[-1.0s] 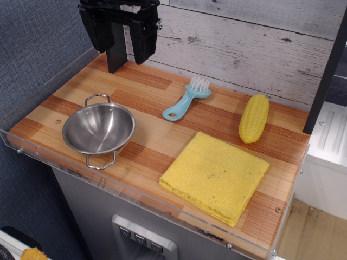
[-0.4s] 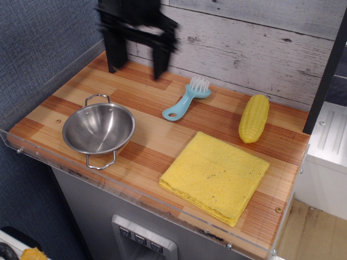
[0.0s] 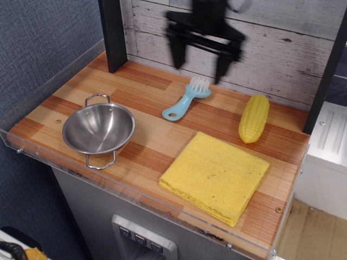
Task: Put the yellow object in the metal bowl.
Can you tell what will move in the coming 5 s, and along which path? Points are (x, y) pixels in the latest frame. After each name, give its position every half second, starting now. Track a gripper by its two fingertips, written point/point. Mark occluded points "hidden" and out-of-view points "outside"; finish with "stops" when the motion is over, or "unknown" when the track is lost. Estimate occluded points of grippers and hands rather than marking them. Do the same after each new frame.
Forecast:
yellow toy corn cob: (254, 119) (254, 119) (254, 119) (265, 110) (277, 102) (175, 82) (102, 102) (95, 112) (92, 127) (94, 133) (95, 132)
black robot gripper: (178, 69)/(217, 84) (223, 96)/(264, 108) (228, 118)/(268, 130) (242, 116)/(277, 127) (255, 113)/(287, 124) (157, 94)/(187, 106) (87, 115)/(115, 126) (79, 126)/(106, 135) (74, 140)/(102, 149) (72, 132)/(109, 142) (80, 84)/(119, 97)

